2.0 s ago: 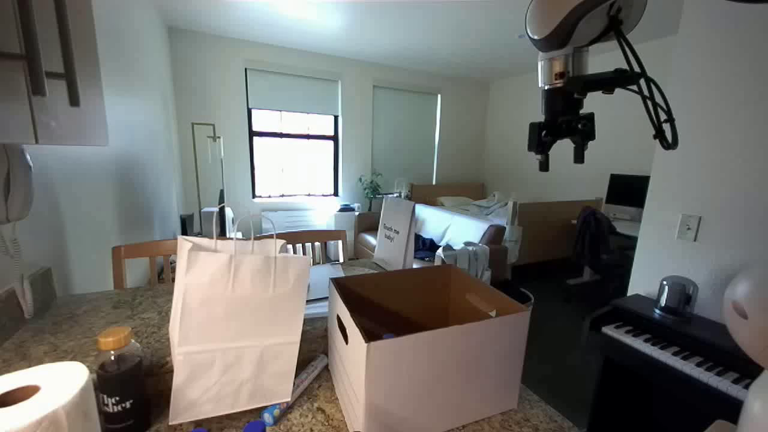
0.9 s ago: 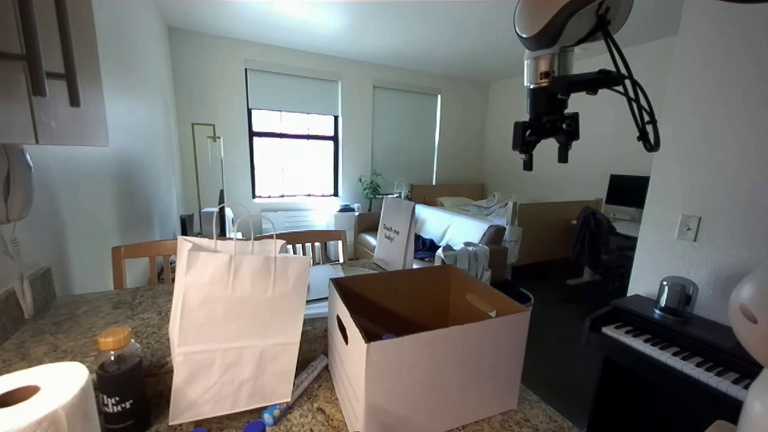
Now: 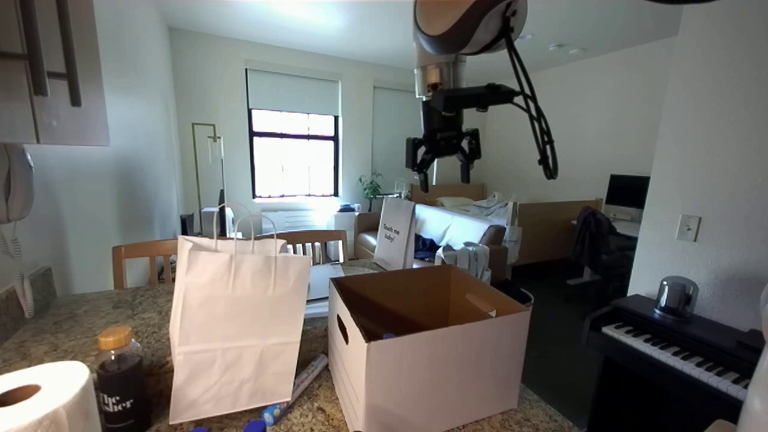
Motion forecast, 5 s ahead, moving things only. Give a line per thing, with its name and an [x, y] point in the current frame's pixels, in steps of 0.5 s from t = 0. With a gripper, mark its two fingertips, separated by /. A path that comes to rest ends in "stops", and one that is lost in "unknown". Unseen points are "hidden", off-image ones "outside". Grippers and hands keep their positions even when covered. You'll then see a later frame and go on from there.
gripper: [466, 182]/[428, 191] [420, 206]/[378, 214] [387, 238]/[343, 247] [352, 278]/[304, 289] [319, 333]/[263, 356] [302, 360]/[238, 393] [320, 382]/[263, 422] [314, 408]/outside [284, 393]/outside [303, 408]/outside [301, 408]/outside

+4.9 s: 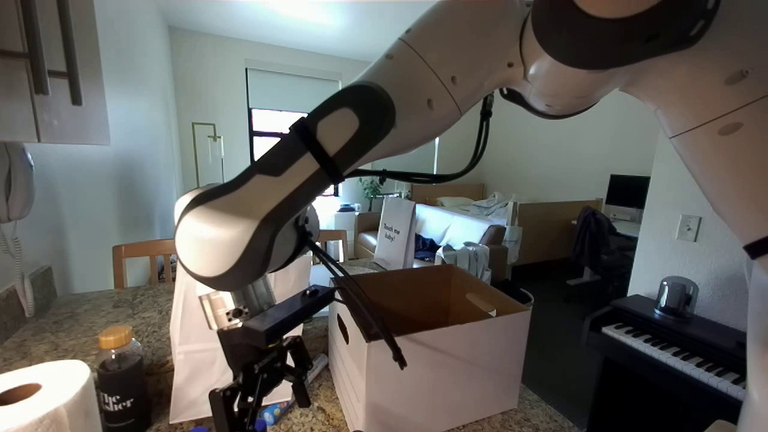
small clear water bottle with blue cap: [254, 427] [254, 427] [260, 426] [260, 426] [271, 379] [285, 321] [343, 224] [422, 196] [474, 221] [464, 239] [451, 244]
gripper: [305, 406]/outside [288, 417]/outside [279, 429]/outside [277, 431]/outside [269, 391]/[250, 404] [295, 294]/[277, 302] [351, 188]/[332, 190] [438, 163]/[423, 163] [487, 204]/[474, 203] [473, 217]/[461, 217] [462, 220]/[449, 220]

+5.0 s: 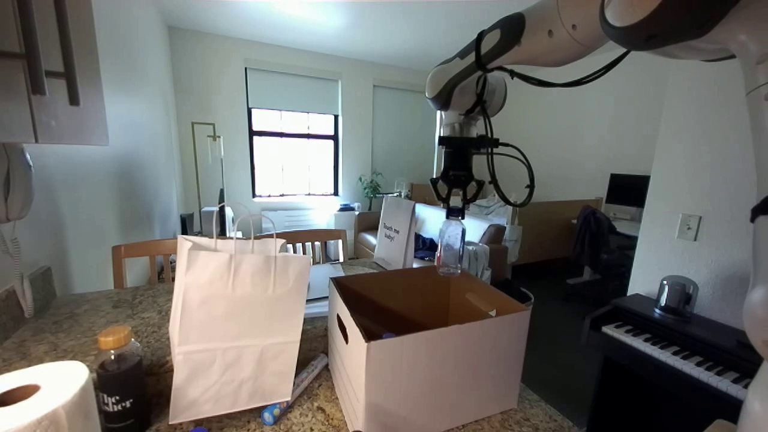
small clear water bottle with blue cap: [451, 244] [450, 257] [446, 273] [445, 286] [451, 295] [448, 300] [445, 305] [450, 319] hidden hidden hidden
gripper: [462, 220]/[449, 220] [461, 231]/[448, 231] [451, 258]/[439, 258] [452, 264]/[440, 264] [458, 273]/[446, 273] [454, 278]/[443, 278] [451, 282]/[440, 281] [456, 285]/[439, 283] [463, 281]/[434, 278] [459, 258]/[430, 256] [445, 222]/[411, 225]

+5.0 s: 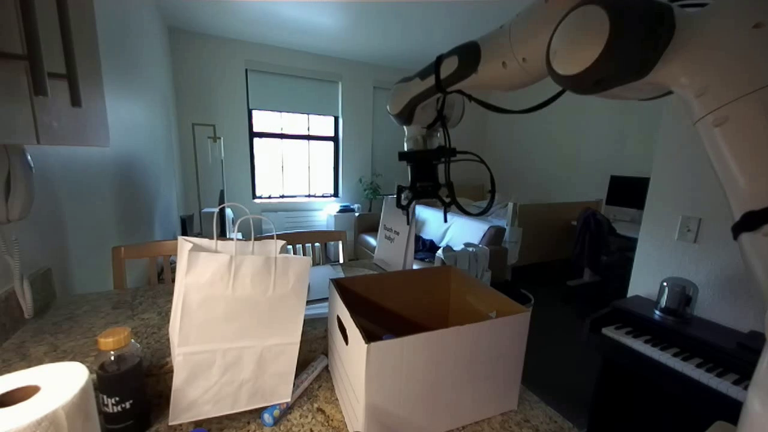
gripper: [445, 222]/[411, 225] [404, 230]/[365, 243] [374, 258]/[334, 278] [327, 297]/[277, 312] [316, 312]/[265, 322] [303, 339]/[249, 355] [294, 344]/[240, 364] [323, 347]/[273, 368] [350, 346]/[305, 374] [338, 350]/[290, 384] [296, 388]/[241, 429]

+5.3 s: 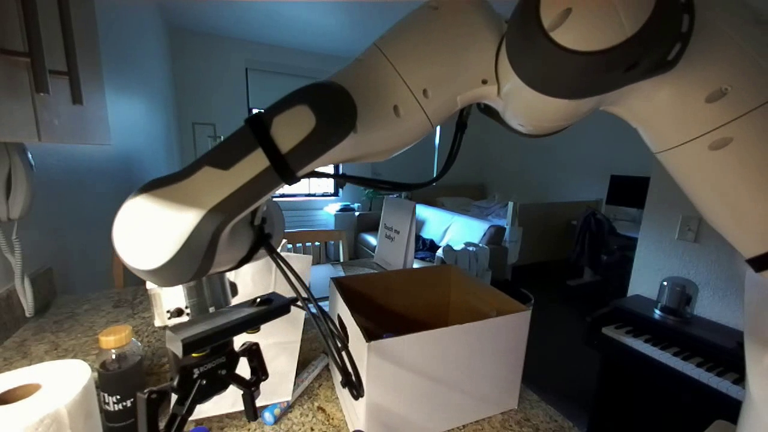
clear water bottle with blue label: [200, 430] [200, 430] [200, 430] hidden hidden hidden [200, 430] [196, 430] [189, 430] [182, 430] [181, 430]
gripper: [253, 418]/outside outside outside outside outside outside outside [224, 417]/outside [218, 419]/outside outside outside

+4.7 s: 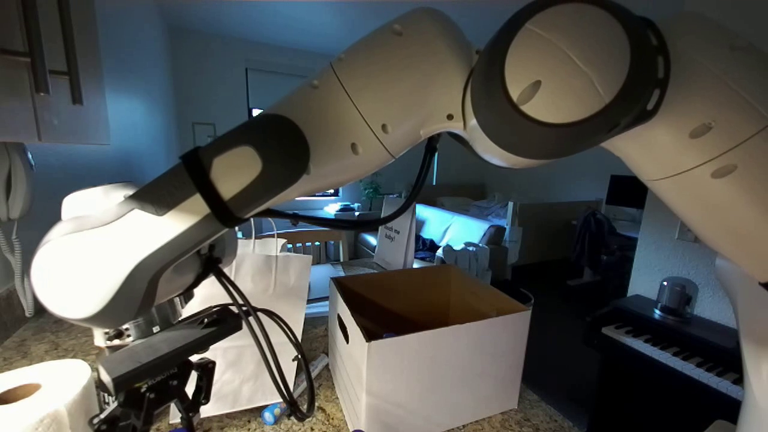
clear water bottle with blue label: [180, 430] [186, 429] [234, 416] [311, 341] [354, 273] [380, 267] [391, 277] [402, 287] [403, 293] [406, 300] [409, 301]
gripper: outside outside [240, 384]/[217, 399] [314, 291]/[297, 299] [365, 223]/[349, 226] [397, 230]/[382, 228] [414, 242]/[398, 239] [421, 255]/[405, 251] [420, 258]/[404, 255] [422, 268]/[406, 265] [426, 271]/[409, 268]

